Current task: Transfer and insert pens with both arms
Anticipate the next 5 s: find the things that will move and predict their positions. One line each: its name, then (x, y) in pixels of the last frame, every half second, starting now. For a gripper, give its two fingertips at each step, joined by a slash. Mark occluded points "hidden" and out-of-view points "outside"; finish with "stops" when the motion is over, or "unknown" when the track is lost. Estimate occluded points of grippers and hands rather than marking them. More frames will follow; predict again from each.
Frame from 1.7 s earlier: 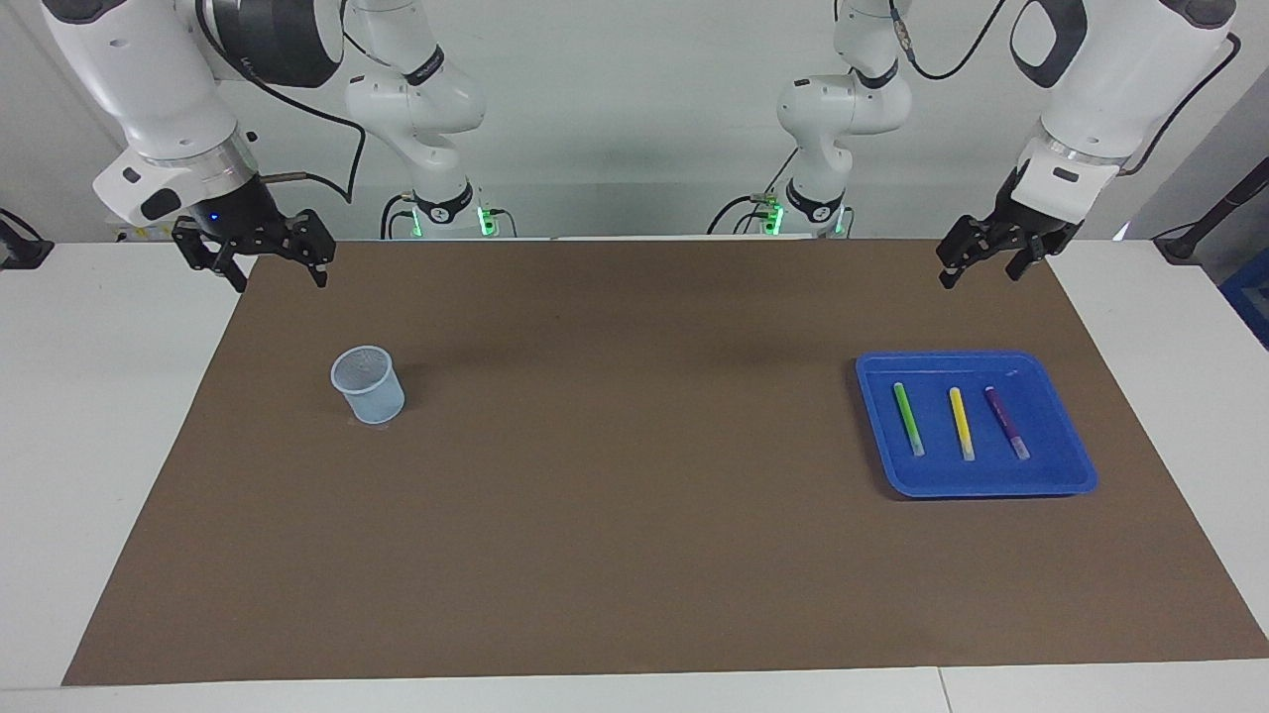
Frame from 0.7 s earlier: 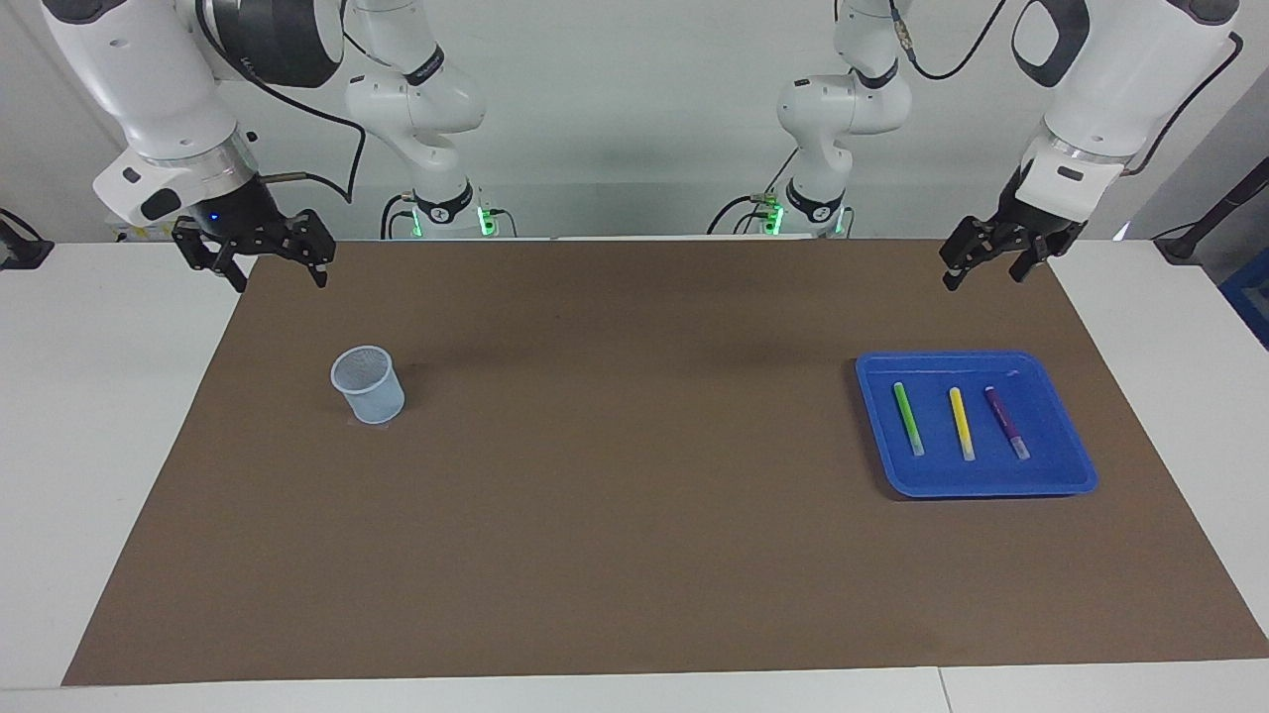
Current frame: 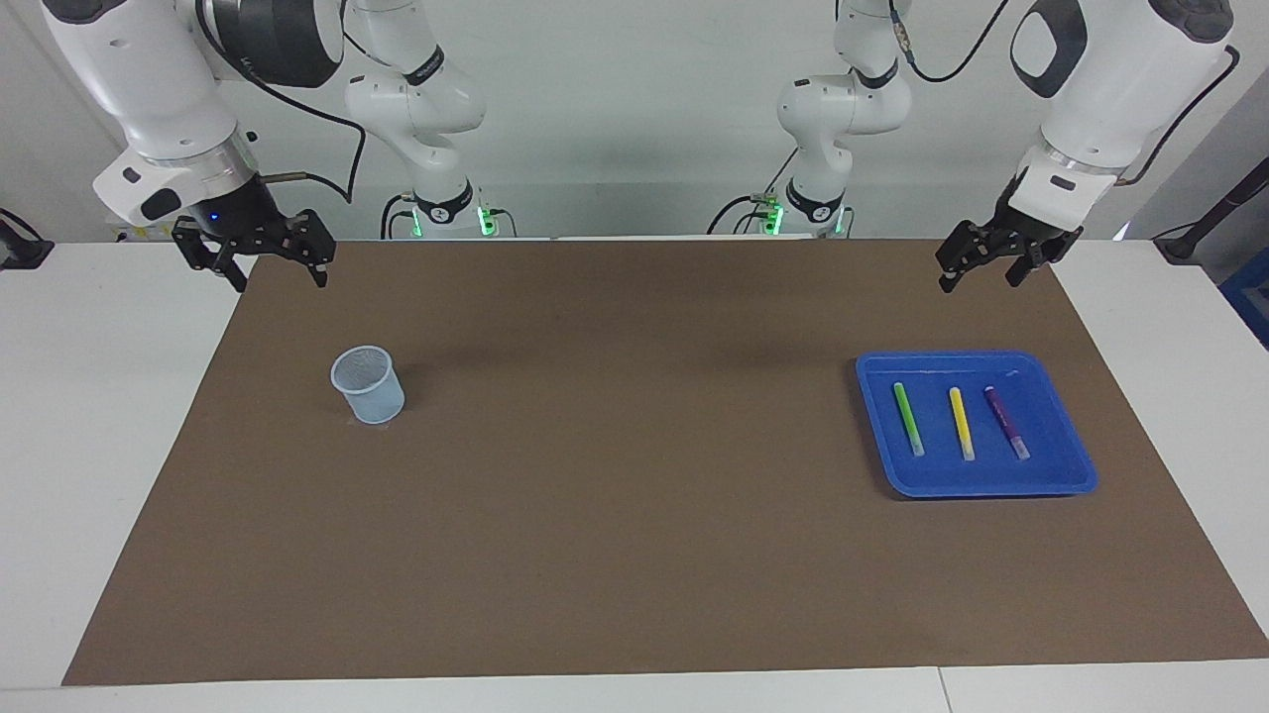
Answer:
green pen: (908, 418) (908, 418) (908, 418) (908, 418) (908, 418) (911, 419) (916, 417) (926, 406) (894, 370) (825, 335) (800, 316)
robot's left gripper: (949, 287)/(1011, 281) (932, 334)/(989, 330) (919, 384)/(973, 382) (904, 426)/(956, 424) (897, 434)/(942, 433) (911, 436)/(923, 436) (912, 437)/(922, 437) (928, 422)/(937, 421) (896, 386)/(903, 382) (835, 353)/(838, 346) (808, 327)/(808, 318)

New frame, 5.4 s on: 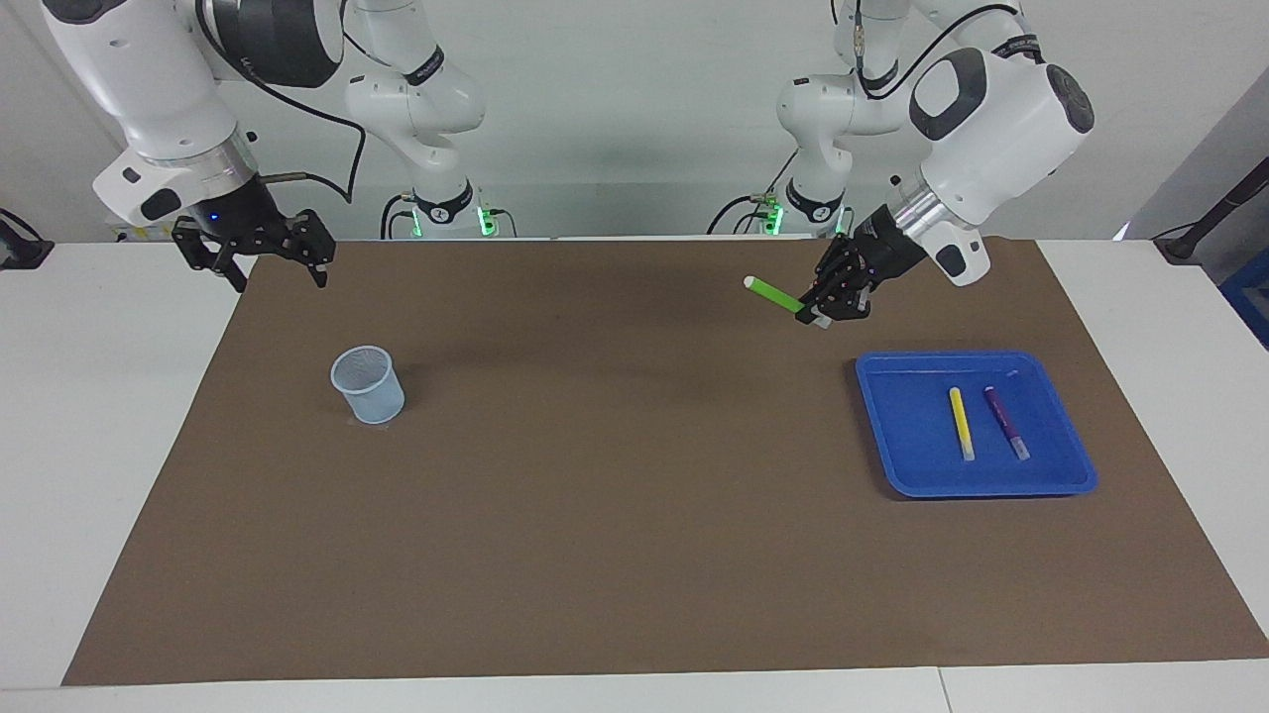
green pen: (785, 301) (783, 300) (781, 299) (778, 298) (769, 294) (755, 283) (731, 269) (717, 262) (710, 258) stops
robot's left gripper: (802, 319)/(802, 310) (798, 317)/(796, 309) (798, 317)/(796, 308) (794, 317)/(793, 307) (786, 312)/(785, 303) (771, 303)/(770, 294) (739, 285)/(739, 276) (724, 278)/(723, 268) (717, 274)/(716, 265) stops
robot's right gripper: (244, 287)/(319, 283) (244, 287)/(319, 283) (244, 287)/(319, 283) (245, 287)/(320, 282) (288, 304)/(363, 294) (428, 301)/(486, 298) (508, 284)/(565, 278) (600, 234)/(661, 221) (641, 228)/(696, 212) (653, 237)/(697, 224) (666, 243)/(698, 233)

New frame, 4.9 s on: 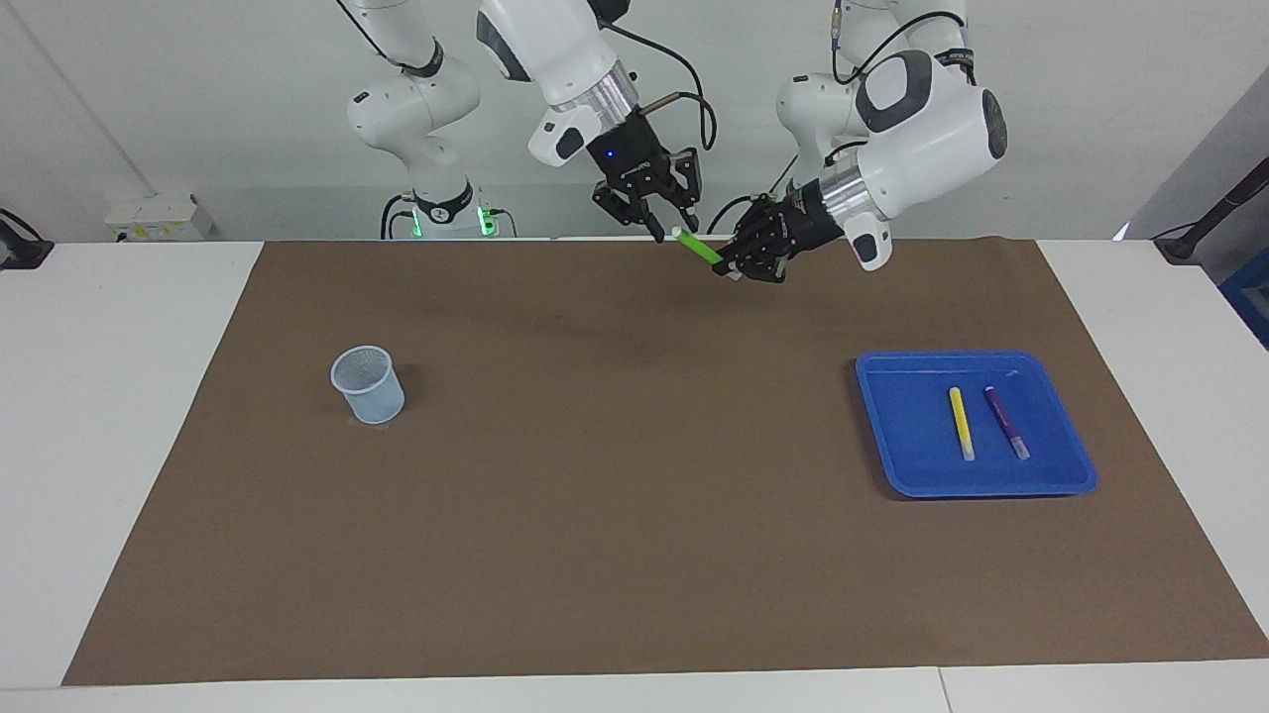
green pen: (706, 254) (706, 254) (706, 254) (679, 264) (651, 274) (608, 284) (483, 292) (380, 307) (358, 339) (361, 364) (367, 379)
robot's left gripper: (716, 270)/(716, 261) (715, 270)/(715, 261) (714, 269)/(713, 260) (711, 269)/(710, 259) (706, 269)/(706, 259) (722, 272)/(718, 234) (741, 263)/(749, 239) (811, 273)/(835, 264) (903, 299)/(934, 300) (938, 352)/(972, 357) (940, 396)/(973, 401)
robot's right gripper: (664, 240)/(696, 230) (669, 250)/(696, 242) (675, 248)/(694, 243) (682, 244)/(694, 240) (677, 246)/(689, 241) (588, 283)/(601, 279) (442, 286)/(455, 280) (377, 301)/(390, 296) (336, 334)/(349, 328) (347, 348)/(359, 342) (345, 355)/(365, 346)

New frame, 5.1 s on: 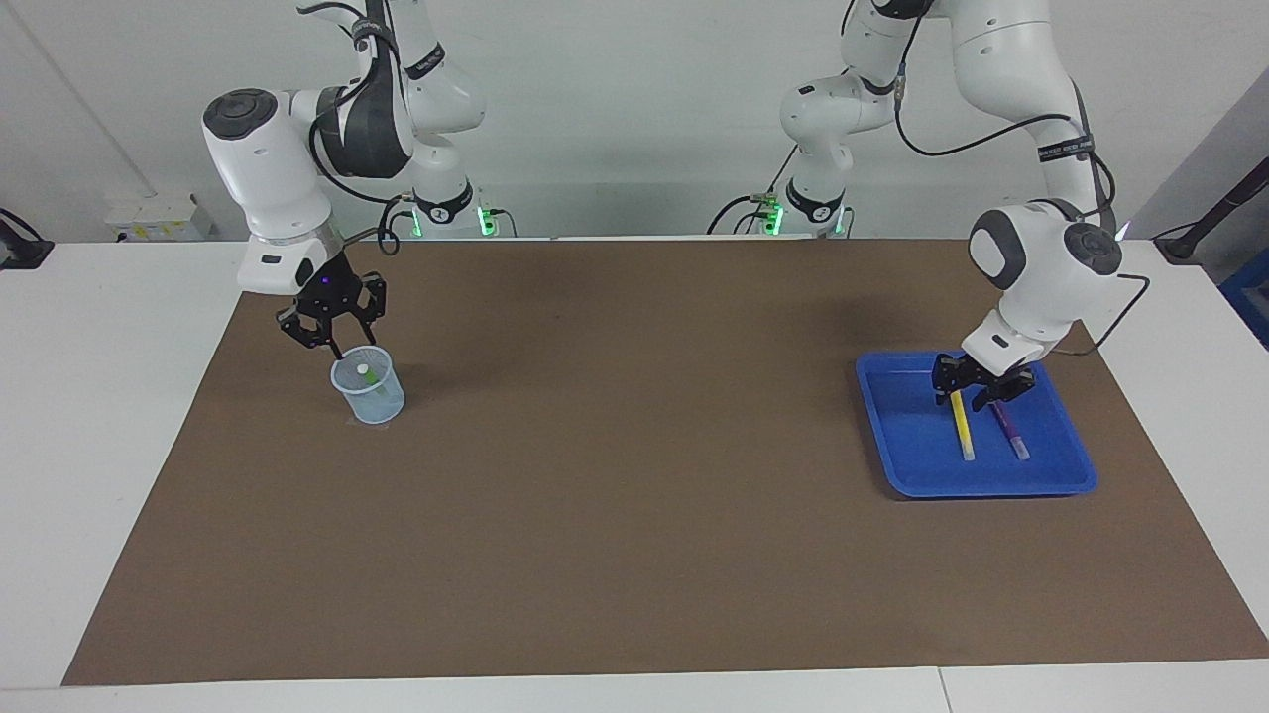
yellow pen: (962, 424) (962, 424) (964, 426) (962, 421) (920, 385) (869, 341) (835, 319) (803, 297) (779, 281) stops
robot's left gripper: (942, 403)/(976, 409) (951, 426)/(986, 432) (959, 436)/(976, 439) (962, 435)/(971, 436) (939, 415)/(947, 413) (873, 359)/(877, 354) (838, 335)/(839, 327) (808, 306)/(808, 296) (780, 295)/(779, 286) stops
robot's right gripper: (340, 356)/(369, 343) (337, 331)/(399, 302) (399, 258)/(462, 225) (470, 246)/(533, 222) (538, 270)/(594, 251) (609, 261)/(663, 246) (621, 263)/(675, 247) (690, 279)/(743, 265) (711, 264)/(766, 240) (735, 256)/(776, 237) (750, 270)/(768, 262)

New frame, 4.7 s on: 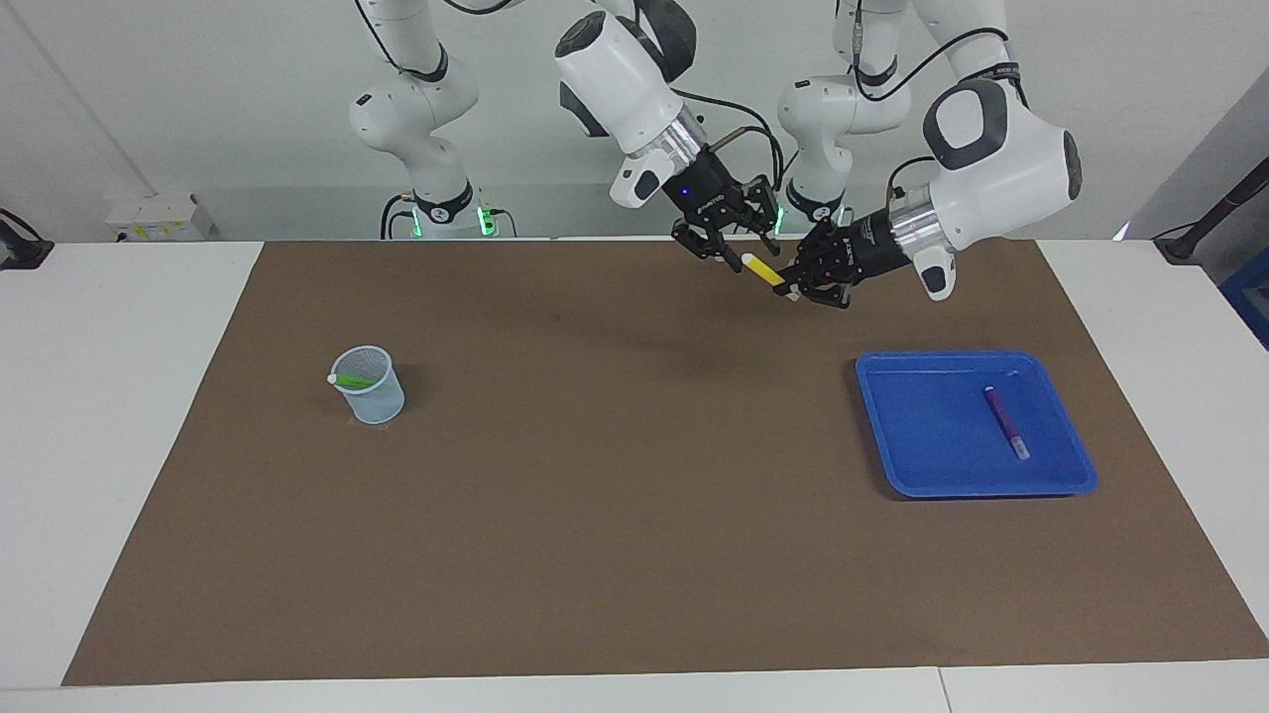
yellow pen: (771, 277) (771, 277) (769, 277) (736, 300) (614, 320) (464, 312) (402, 333) (373, 349) (358, 359) (370, 388) (373, 392)
robot's left gripper: (777, 291)/(776, 282) (777, 291)/(776, 281) (776, 292)/(774, 279) (778, 296)/(775, 268) (789, 292)/(796, 272) (868, 302)/(892, 298) (964, 337)/(993, 339) (996, 379)/(1026, 382) (994, 409)/(1022, 411) (993, 422)/(1021, 424) (1004, 426)/(1014, 427)
robot's right gripper: (742, 267)/(778, 251) (753, 269)/(765, 264) (752, 271)/(763, 266) (727, 292)/(738, 287) (601, 315)/(613, 309) (460, 305)/(472, 299) (390, 326)/(401, 320) (363, 343)/(374, 337) (342, 351)/(353, 344) (324, 356)/(370, 328) (318, 357)/(374, 324)

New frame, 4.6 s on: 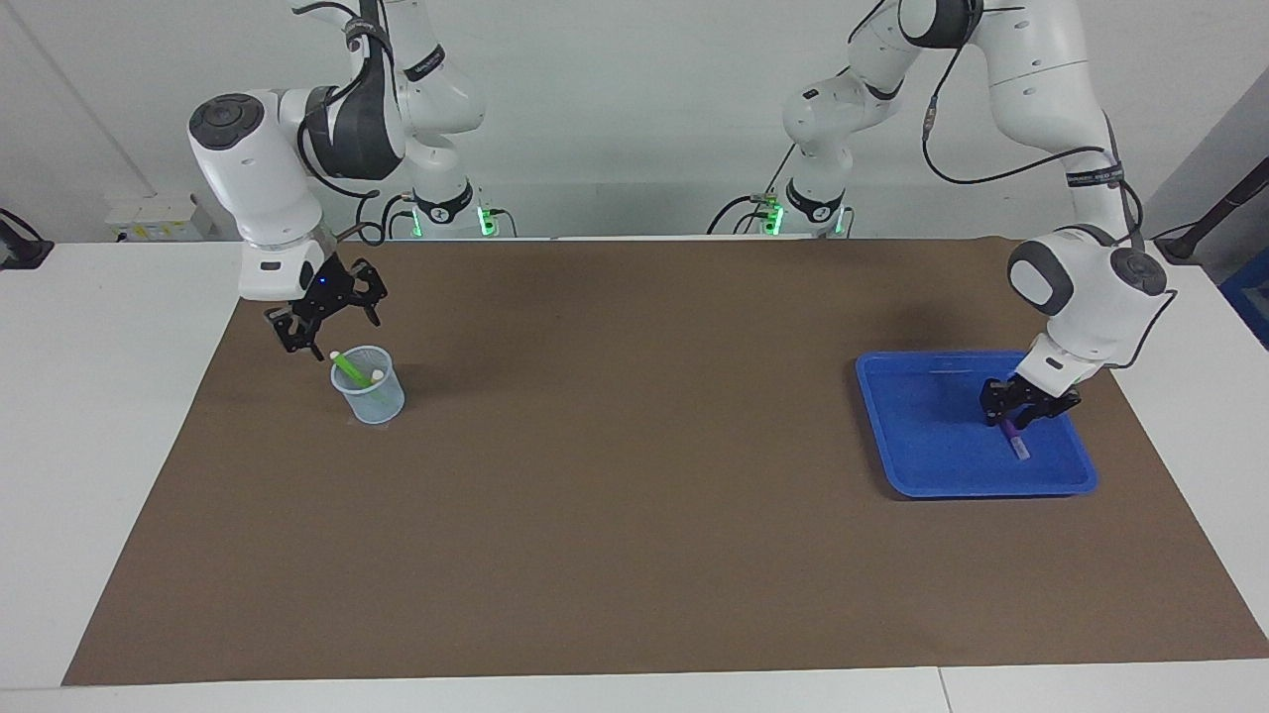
purple pen: (1005, 422) (982, 412) (959, 402) (931, 386) (862, 348) (802, 323) (774, 303) (768, 291) stops
robot's left gripper: (994, 423)/(1022, 425) (1004, 426)/(1014, 427) (990, 422)/(999, 422) (928, 392)/(935, 389) (871, 349)/(873, 343) (792, 330)/(793, 321) (775, 310)/(774, 300) (768, 295)/(766, 284) stops
robot's right gripper: (321, 357)/(372, 326) (320, 358)/(376, 324) (325, 360)/(381, 325) (412, 346)/(471, 317) (487, 320)/(545, 302) (569, 297)/(620, 278) (658, 277)/(706, 255) (720, 288)/(760, 270) (734, 292)/(768, 276) (741, 288)/(770, 275) (749, 287)/(761, 282)

